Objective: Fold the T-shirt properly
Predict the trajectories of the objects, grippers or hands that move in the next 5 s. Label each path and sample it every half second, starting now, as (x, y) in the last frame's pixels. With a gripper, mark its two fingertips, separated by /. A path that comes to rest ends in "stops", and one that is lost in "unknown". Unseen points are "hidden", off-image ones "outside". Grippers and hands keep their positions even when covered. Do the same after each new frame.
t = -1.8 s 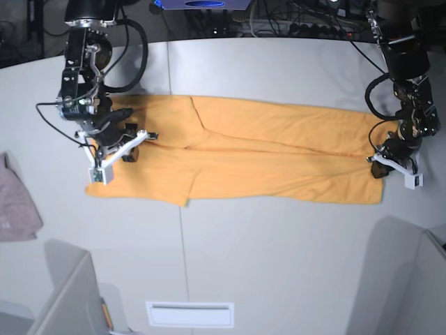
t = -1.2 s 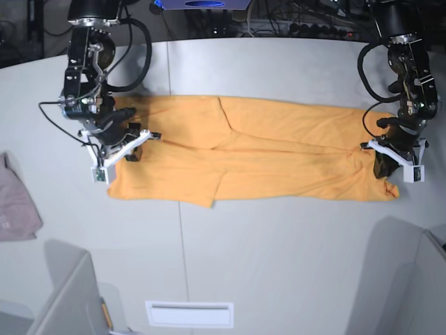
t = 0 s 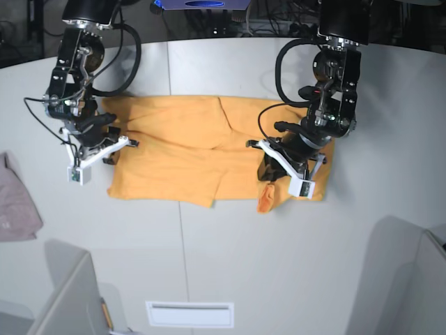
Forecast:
orange T-shirt: (218, 149) (218, 149) (218, 149) (218, 149) (218, 149) (218, 149) (218, 149) (219, 150) (222, 153) (225, 156) (233, 156)
robot's left gripper: (262, 176)/(259, 175) (252, 167)/(250, 167) (249, 171)/(246, 171) (229, 161)/(206, 154) (193, 169)/(169, 158) (317, 170)/(317, 170) (378, 152)/(378, 152) (374, 143)/(374, 144) (333, 145)/(333, 145) (299, 152)/(299, 152) (298, 150)/(298, 150)
robot's right gripper: (112, 165)/(112, 165) (112, 166)/(112, 165) (112, 165)/(112, 165) (112, 165)/(112, 165) (111, 168)/(111, 168) (103, 173)/(97, 159) (126, 163)/(116, 152) (142, 157)/(137, 152) (139, 166)/(137, 165) (162, 178)/(160, 178) (223, 188)/(221, 188)

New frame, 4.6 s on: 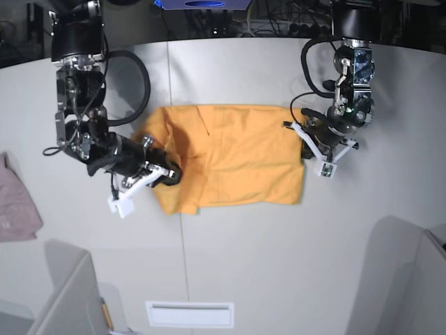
orange T-shirt: (226, 156) (235, 156) (245, 155) (251, 154) (266, 148) (288, 140) stops
robot's left gripper: (299, 152)/(299, 152) (298, 150)/(298, 150) (298, 150)/(298, 150) (325, 142)/(325, 142) (387, 144)/(387, 144) (389, 136)/(389, 136) (386, 135)/(386, 135) (414, 127)/(413, 127) (421, 123)/(421, 123) stops
robot's right gripper: (174, 183)/(172, 182) (228, 187)/(226, 186) (257, 174)/(255, 174) (276, 166)/(255, 164) (311, 146)/(289, 153) (328, 128)/(307, 144) (249, 167)/(249, 167) (263, 159)/(263, 160) (296, 166)/(296, 166) (338, 188)/(338, 189) (268, 152)/(268, 152)

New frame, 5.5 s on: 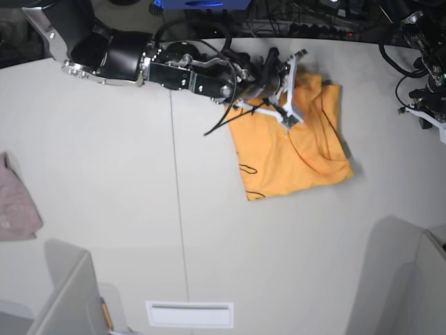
orange T-shirt: (288, 137) (288, 137) (288, 137) (288, 137) (288, 137) (288, 137) (283, 134) (272, 127) (258, 123) (239, 126) (225, 131)
robot's left gripper: (422, 126)/(422, 126) (424, 126)/(424, 126) (440, 118)/(440, 118) (442, 120)/(441, 120) (401, 131)/(401, 131) (362, 123)/(344, 120) (342, 125)/(310, 124) (323, 136)/(320, 136) (287, 144)/(286, 141) (244, 155)/(244, 151) (229, 161)/(229, 157)
robot's right gripper: (294, 86)/(294, 86) (289, 125)/(289, 126) (313, 132)/(313, 132) (333, 127)/(333, 127) (358, 120)/(358, 120) (228, 171)/(228, 172) (220, 149)/(220, 149) (194, 144)/(194, 144) (121, 136)/(121, 136) (91, 103)/(91, 103) (94, 99)/(94, 99)

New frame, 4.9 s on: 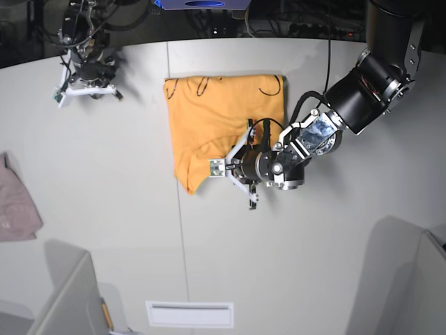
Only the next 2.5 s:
orange T-shirt: (224, 129) (225, 137) (225, 140) stops
robot's left gripper: (229, 159)/(229, 155) (225, 192)/(225, 168) (221, 238)/(219, 204) (316, 180)/(316, 179) (315, 57)/(315, 57) outside
robot's right gripper: (94, 98)/(94, 98) (94, 104)/(94, 104) (94, 104)/(94, 104) (98, 119)/(97, 119) (105, 62)/(105, 62) outside

